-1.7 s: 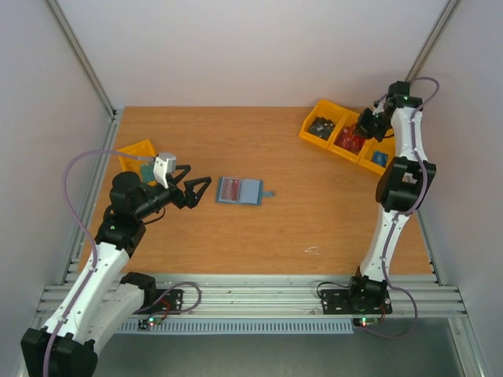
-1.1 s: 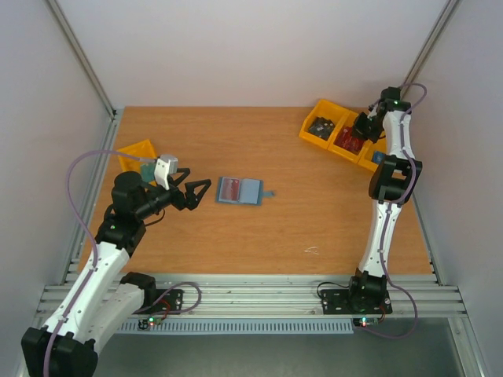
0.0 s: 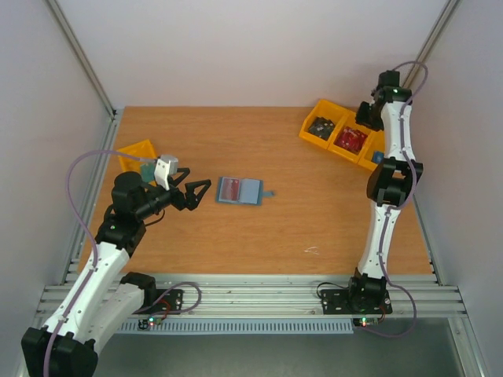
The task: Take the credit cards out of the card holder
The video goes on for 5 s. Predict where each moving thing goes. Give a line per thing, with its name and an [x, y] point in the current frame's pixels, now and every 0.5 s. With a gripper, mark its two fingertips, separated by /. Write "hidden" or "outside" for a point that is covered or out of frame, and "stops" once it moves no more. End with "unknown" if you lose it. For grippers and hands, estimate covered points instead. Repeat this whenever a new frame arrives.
blue card holder: [240, 191] [240, 191] [240, 191] [240, 191] [240, 191] [240, 191] [240, 190] [245, 189] [246, 189] [247, 183] [245, 167]
red credit card with black stripe: [230, 189] [230, 189] [230, 189] [230, 189] [230, 189] [230, 189] [232, 188] [236, 186] [237, 185] [237, 180] [236, 164]
robot's left gripper: [189, 169]/[209, 181] [187, 180]/[208, 189] [181, 190]/[203, 191] [189, 200]/[209, 195] [198, 198]/[215, 190] [211, 194]/[226, 187] [218, 194]/[231, 188] [232, 186]/[235, 185] [230, 185]/[231, 185] [230, 184]/[231, 183] [226, 163]/[226, 164]
robot's right gripper: [356, 122]/[364, 123] [285, 147]/[293, 142] [247, 181]/[256, 174] [245, 194]/[257, 186] [246, 199]/[259, 191] [247, 198]/[260, 191] [246, 198]/[259, 192] [247, 197]/[259, 191] [247, 197]/[260, 191] [246, 185]/[257, 178] [237, 171]/[249, 164]

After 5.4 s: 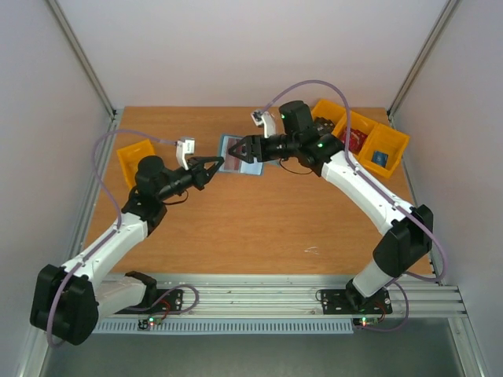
blue card holder: [241, 155] [238, 149] [235, 144] [233, 142] [233, 140] [231, 138] [229, 133] [230, 133] [239, 138] [227, 150] [221, 154]
red credit card with black stripe: [233, 153] [229, 149] [226, 145] [225, 144] [227, 142] [239, 141] [237, 136] [239, 134] [245, 138] [233, 151] [227, 156]
robot's left gripper: [222, 158]/[222, 158] [217, 152]/[218, 153] [216, 150]/[217, 151] [216, 149]/[216, 149] [216, 149]/[217, 149] [214, 144]/[214, 144] [208, 140]/[209, 141] [200, 137]/[207, 140] [180, 137]/[194, 140] [210, 151]/[213, 154] [214, 155]/[216, 158]
robot's right gripper: [229, 157]/[239, 147] [224, 151]/[237, 140] [214, 145]/[228, 133] [215, 143]/[225, 133] [216, 144]/[226, 132] [218, 151]/[229, 134] [231, 144]/[236, 135] [240, 139]/[240, 139] [247, 143]/[247, 143] [234, 156]/[234, 156] [228, 161]/[228, 161]

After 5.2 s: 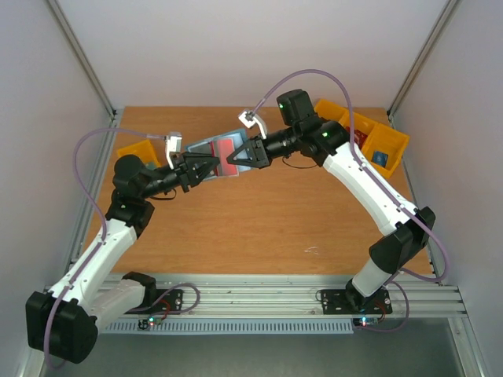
blue card holder: [219, 155] [218, 156] [217, 158] [216, 159] [216, 159] [215, 159] [215, 159] [216, 160] [221, 158] [219, 162] [220, 167]
red credit card with black stripe: [226, 157] [226, 158] [226, 159] [226, 160] [226, 160] [225, 161] [224, 161] [225, 161] [223, 162] [218, 166] [219, 172]
robot's left gripper: [216, 157]/[218, 159] [217, 160]/[217, 160] [215, 160]/[216, 162] [216, 163]/[216, 163] [216, 163]/[216, 163] [215, 164]/[215, 164] [215, 164]/[215, 164] [215, 164]/[215, 164] [215, 163]/[215, 163] [210, 171]/[210, 171] [212, 175]/[212, 175]
robot's right gripper: [227, 162]/[227, 162] [228, 164]/[228, 159] [229, 162]/[229, 162] [230, 162]/[230, 162] [232, 161]/[232, 161] [236, 161]/[236, 160] [234, 162]/[234, 160] [236, 160]/[236, 160] [243, 156]/[243, 156] [252, 161]/[252, 161] [249, 173]/[253, 162]

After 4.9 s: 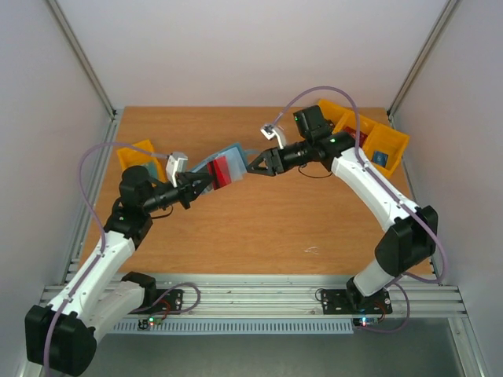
blue card holder: [220, 167] [222, 165] [222, 163] [216, 160] [215, 158] [222, 161] [234, 174] [225, 201] [229, 209] stops
red credit card with black stripe: [219, 172] [221, 171] [221, 170] [218, 167] [217, 166] [215, 170] [213, 175] [209, 170] [215, 174] [216, 165] [218, 158]
robot's left gripper: [212, 176]/[212, 176] [213, 175]/[213, 175] [214, 174]/[214, 174] [211, 171]/[211, 171] [211, 170]/[211, 170] [209, 175]/[209, 175] [205, 178]/[205, 178] [200, 173]/[200, 173] [205, 178]/[205, 178] [205, 162]/[205, 162] [208, 163]/[208, 163]
robot's right gripper: [248, 172]/[251, 165] [254, 170]/[261, 143] [238, 169]/[241, 140] [231, 163]/[232, 153] [229, 155]/[229, 155] [244, 155]/[244, 155] [250, 169]/[250, 169] [241, 194]/[241, 194] [251, 199]/[254, 200] [260, 164]/[264, 152] [230, 169]/[228, 154]

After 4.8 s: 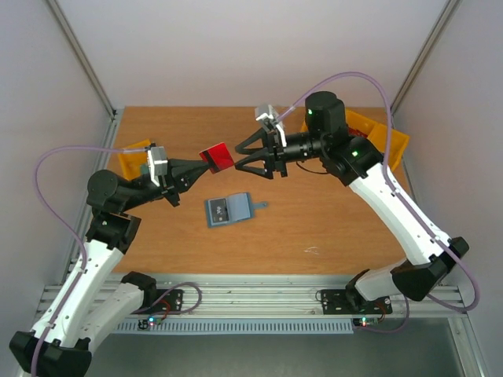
red credit card with black stripe: [217, 158] [219, 158] [234, 144] hidden hidden hidden hidden hidden hidden hidden [351, 139]
robot's left gripper: [208, 163]/[208, 163] [209, 164]/[209, 164] [186, 135]/[209, 158] [172, 155]/[201, 163] [170, 177]/[197, 180] [167, 181]/[195, 183] [166, 179]/[194, 181] [166, 178]/[194, 181] [166, 176]/[194, 179] stops
robot's right gripper: [237, 169]/[234, 149] [225, 164]/[225, 163] [238, 147]/[238, 147] [289, 146]/[289, 146] [324, 141]/[324, 141] [340, 126]/[340, 126] [352, 123]/[352, 123] [353, 129]/[353, 129] [355, 138]/[355, 138] [354, 148]/[355, 133] [354, 117]/[364, 96]

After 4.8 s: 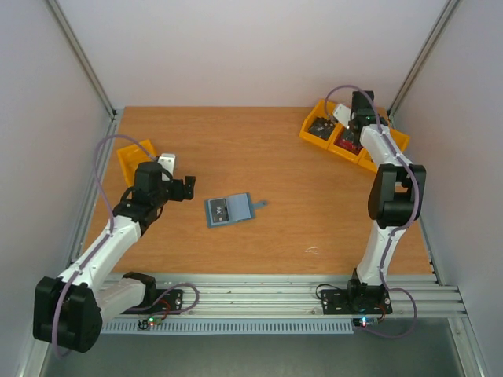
blue card holder: [229, 209] [229, 209] [229, 209] [229, 209] [233, 209] [234, 209] [229, 206] [229, 200] [228, 179] [230, 166] [229, 160]
robot's left gripper: [166, 174]/[194, 178] [174, 183]/[199, 182] [184, 198]/[204, 190] [191, 208]/[207, 198] [203, 210]/[220, 202] [212, 206]/[220, 203] [217, 203]/[219, 202] [216, 198]/[217, 198] [213, 178]/[214, 178] [213, 161]/[214, 162] [214, 161]/[215, 162]
robot's right gripper: [356, 135]/[361, 114] [317, 110]/[335, 96] [244, 183]/[253, 176] [226, 206]/[233, 203] [226, 209]/[232, 208] [225, 209]/[230, 209] [221, 205]/[225, 205] [235, 191]/[239, 191] [244, 170]/[246, 166] [232, 170]/[232, 166] [228, 170]/[228, 167]

